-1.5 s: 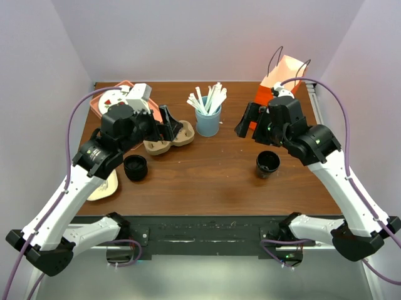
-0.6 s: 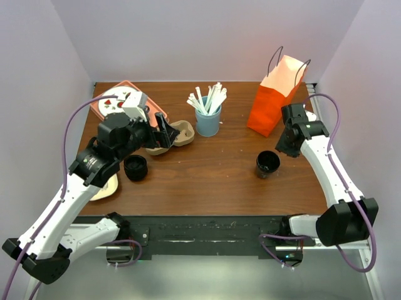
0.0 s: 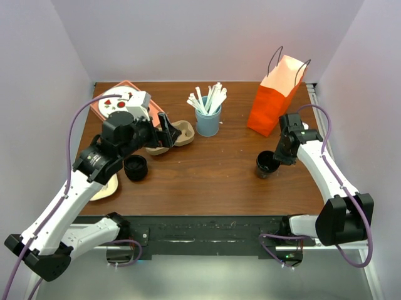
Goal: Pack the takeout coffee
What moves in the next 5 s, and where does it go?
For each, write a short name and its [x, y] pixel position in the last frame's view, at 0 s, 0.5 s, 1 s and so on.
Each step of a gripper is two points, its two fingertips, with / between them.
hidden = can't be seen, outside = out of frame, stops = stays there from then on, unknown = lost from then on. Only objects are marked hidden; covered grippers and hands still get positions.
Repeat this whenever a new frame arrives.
dark translucent cup: [268, 164] [267, 163] [267, 162] [266, 161] [268, 161] [268, 161] [268, 158] [269, 154] [274, 146] [257, 145] [223, 154]
robot's right gripper: [278, 162]/[281, 163] [277, 161]/[280, 162] [277, 161]/[280, 162] [278, 161]/[281, 163] [279, 162]/[281, 163] [280, 161]/[281, 162] [281, 158]/[281, 158] [281, 155]/[281, 155] [288, 149]/[288, 149] [286, 135]/[286, 135] [229, 157]/[229, 157]

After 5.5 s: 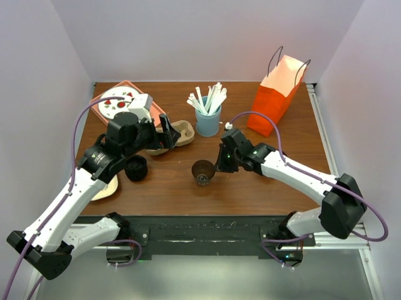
black cup lid: [135, 166] [135, 166] [135, 166] [135, 166] [135, 166] [135, 166] [135, 165] [139, 154] [162, 130] [185, 128] [184, 129]
robot's left gripper: [158, 133]/[179, 134] [144, 144]/[165, 140] [118, 163]/[132, 152] [119, 175]/[129, 165] [123, 175]/[130, 169] [123, 170]/[129, 165] [125, 169]/[128, 167] [125, 165]/[125, 165] [156, 132]/[156, 132] [182, 125]/[182, 125] [186, 126]/[186, 126]
robot's right gripper: [215, 169]/[215, 169] [215, 169]/[221, 169] [214, 158]/[221, 158] [216, 159]/[222, 159] [218, 158]/[223, 158] [218, 158]/[223, 157] [218, 157]/[224, 156] [219, 157]/[225, 156] [201, 135]/[208, 134] [197, 124]/[202, 125] [193, 121]/[197, 121]

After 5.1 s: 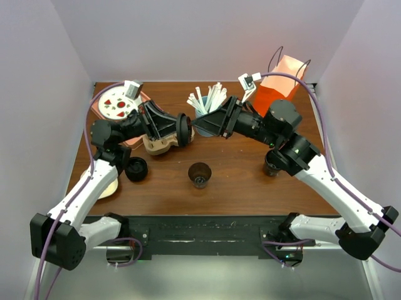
black cup lid: [184, 129] [187, 124] [187, 123] [186, 125] [187, 126] [200, 135] [209, 159] [203, 171] [201, 173] stops
robot's left gripper: [187, 124]/[187, 124] [189, 119]/[189, 119] [189, 117]/[189, 117] [189, 119]/[189, 119] [189, 120]/[189, 122] [164, 120]/[176, 117] [138, 151]/[156, 142] [136, 155]/[154, 146] stops
robot's right gripper: [192, 121]/[195, 121] [192, 129]/[193, 127] [192, 127]/[194, 125] [189, 124]/[191, 124] [189, 124]/[189, 124] [203, 126]/[203, 126] [204, 162]/[205, 162] [197, 169]/[197, 169] [194, 172]/[194, 172] [191, 172]/[191, 172] [191, 174]/[191, 173]

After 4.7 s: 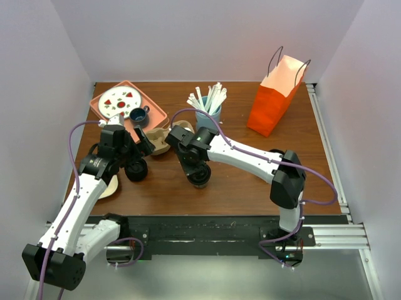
robot's left gripper: [134, 156]/[153, 147] [134, 157]/[153, 148] [134, 157]/[153, 148] [135, 157]/[153, 148] [139, 157]/[158, 149] [156, 164]/[170, 160] [173, 171]/[183, 169] [179, 173]/[188, 172] [181, 174]/[189, 173] [182, 175]/[189, 174] [180, 167]/[189, 166]
robot's right gripper: [191, 174]/[191, 174] [192, 173]/[192, 173] [192, 173]/[192, 173] [192, 174]/[193, 174] [189, 173]/[194, 171] [196, 160]/[213, 155] [206, 169]/[219, 165] [203, 173]/[214, 168] [203, 173]/[213, 169] [203, 172]/[210, 169] [203, 171]/[209, 169]

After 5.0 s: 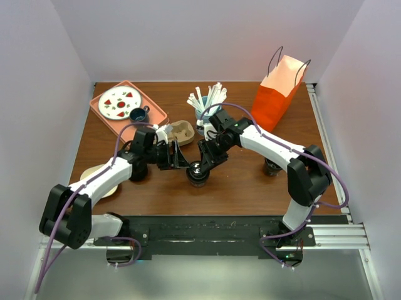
dark translucent cup: [198, 174] [195, 174] [193, 175] [193, 175] stops
black cup lid: [198, 171] [195, 172] [193, 172] [193, 172] stops
robot's left gripper: [180, 166]/[189, 165] [182, 166]/[188, 166] [181, 167]/[187, 167] [180, 168]/[186, 167] [177, 164]/[186, 163] [176, 163]/[186, 162] [175, 164]/[184, 163] [175, 166]/[183, 165] [173, 164]/[180, 163] [174, 166]/[179, 166] [176, 169]/[180, 168]
robot's right gripper: [203, 171]/[209, 169] [200, 171]/[206, 169] [198, 171]/[206, 168] [197, 171]/[205, 168] [196, 171]/[205, 168] [195, 170]/[205, 167] [193, 171]/[202, 169] [193, 171]/[199, 170] stops

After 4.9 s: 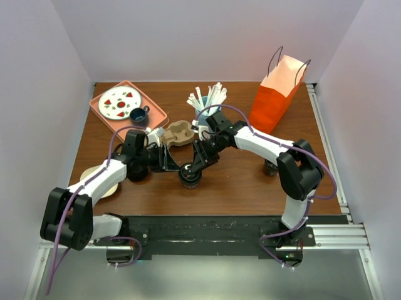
dark translucent cup: [190, 176] [190, 176] [190, 176] [190, 176] [188, 176] [189, 175] [192, 174] [194, 174] [196, 174] [197, 174] [200, 174]
black cup lid: [190, 172] [190, 172] [190, 172] [190, 173] [188, 173] [189, 172] [192, 171] [194, 171] [196, 171] [197, 171] [200, 171]
robot's left gripper: [176, 169]/[180, 168] [178, 169]/[180, 169] [176, 168]/[181, 167] [170, 159]/[182, 158] [172, 172]/[183, 171] [177, 172]/[183, 172] [181, 169]/[186, 170] [184, 168]/[189, 169] [186, 169]/[191, 169] [188, 169]/[192, 170] [191, 168]/[195, 169]
robot's right gripper: [193, 172]/[198, 171] [194, 172]/[198, 171] [194, 172]/[199, 171] [194, 173]/[199, 173] [192, 173]/[197, 173] [191, 172]/[198, 173] [198, 166]/[207, 166] [206, 163]/[210, 163] [207, 170]/[210, 170] [209, 172]/[210, 172] [209, 162]/[212, 162]

